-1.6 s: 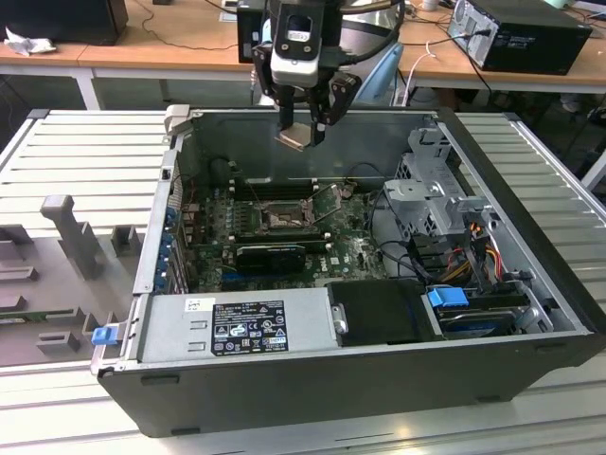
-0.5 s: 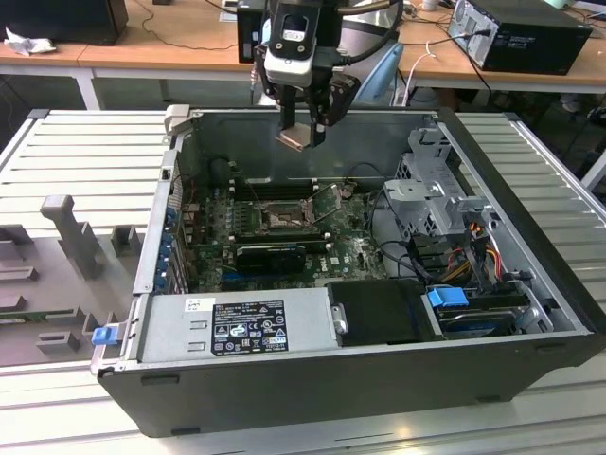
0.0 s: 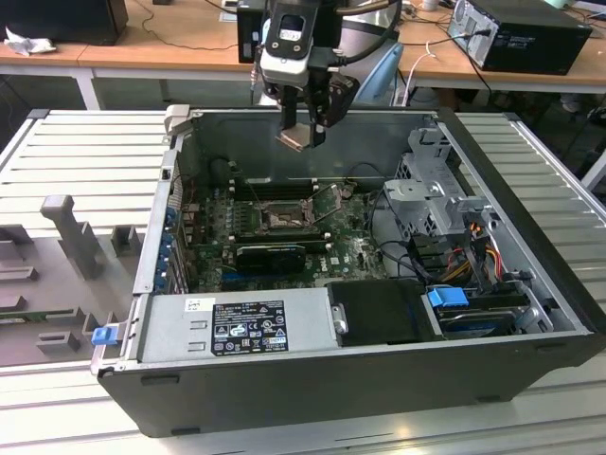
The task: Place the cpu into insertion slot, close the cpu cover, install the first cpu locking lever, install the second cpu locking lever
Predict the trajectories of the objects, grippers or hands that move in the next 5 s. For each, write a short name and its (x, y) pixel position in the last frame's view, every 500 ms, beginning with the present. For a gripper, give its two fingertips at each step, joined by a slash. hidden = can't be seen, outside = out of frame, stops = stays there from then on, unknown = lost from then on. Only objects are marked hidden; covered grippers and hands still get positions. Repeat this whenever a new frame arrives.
gripper: (315, 146)/(291, 132) (315, 147)/(292, 132) (315, 148)/(293, 132) (315, 148)/(293, 132) (314, 152)/(294, 135) (314, 154)/(294, 138) (314, 155)/(295, 138) (313, 158)/(297, 140) (313, 159)/(298, 140) stops

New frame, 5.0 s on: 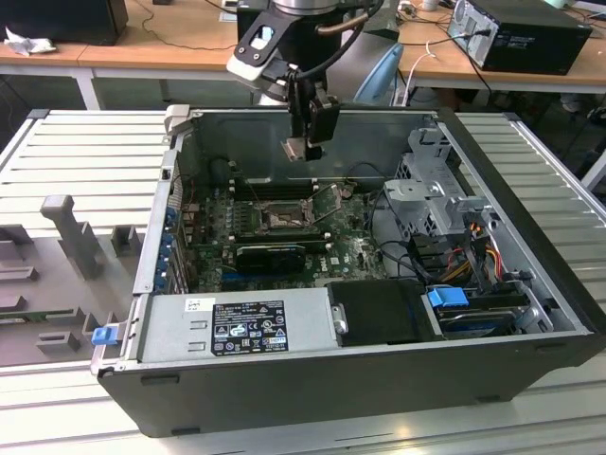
silver cpu chip: (300, 148) (300, 150) (300, 152) (300, 157) (299, 161) (299, 164) (298, 167) (297, 171) (297, 177) (296, 183) (294, 190)
gripper: (312, 161)/(301, 142) (311, 162)/(302, 143) (310, 164)/(303, 144) (309, 170)/(303, 150) (307, 175)/(303, 155) (304, 177)/(300, 157) (303, 181)/(299, 161) (302, 184)/(299, 164) (302, 189)/(298, 169) (301, 196)/(297, 176) (298, 203)/(295, 183)

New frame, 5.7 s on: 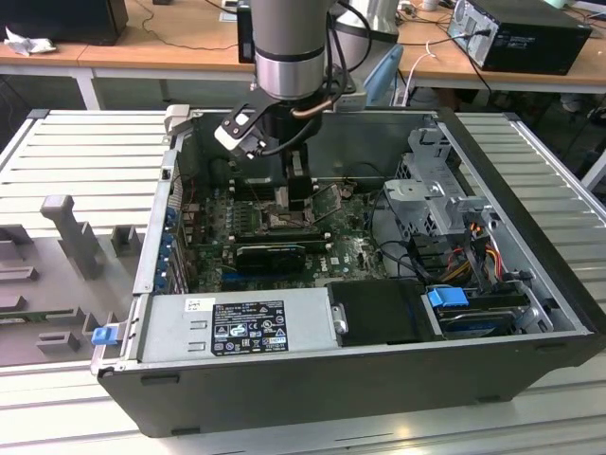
silver cpu chip: (292, 198) (291, 200) (290, 203) (289, 205) (288, 207) (287, 208) stops
gripper: (296, 211)/(293, 191) (296, 214)/(293, 194) (295, 217)/(292, 197) (294, 220)/(291, 200) (293, 219)/(290, 200) (291, 220)/(288, 200) (289, 221)/(287, 201) stops

